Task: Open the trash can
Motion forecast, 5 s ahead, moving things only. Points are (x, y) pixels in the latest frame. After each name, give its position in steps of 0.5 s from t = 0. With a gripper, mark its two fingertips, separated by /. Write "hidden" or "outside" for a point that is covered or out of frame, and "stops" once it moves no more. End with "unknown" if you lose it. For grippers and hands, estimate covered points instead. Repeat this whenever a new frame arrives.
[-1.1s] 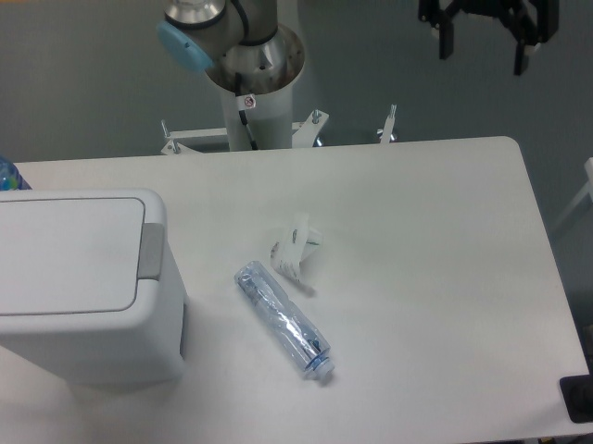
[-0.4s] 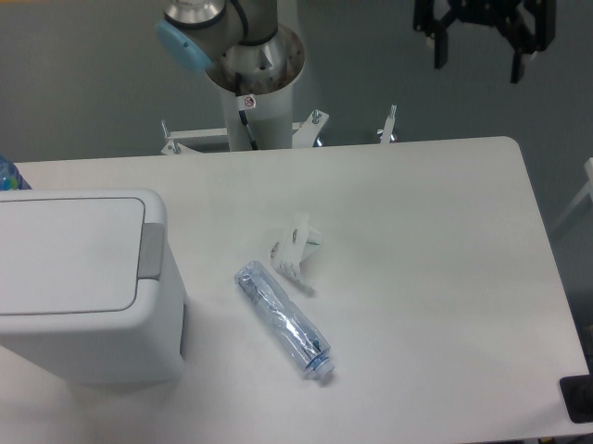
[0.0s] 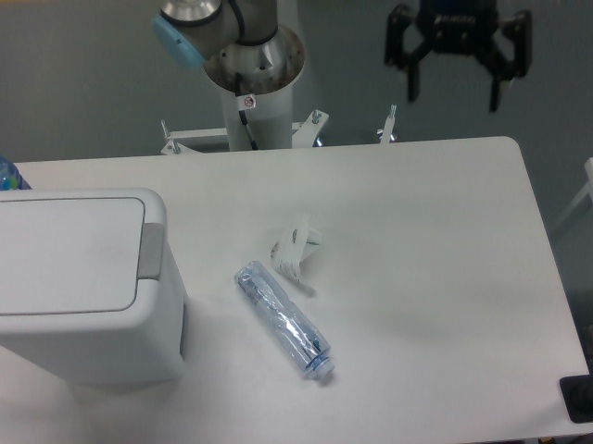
gripper: (497, 98)/(422, 90) (428, 172)/(350, 170) (335, 209)/(261, 203) (275, 243)/(201, 235) (241, 261)/(167, 250) (227, 266)/(155, 255) stops

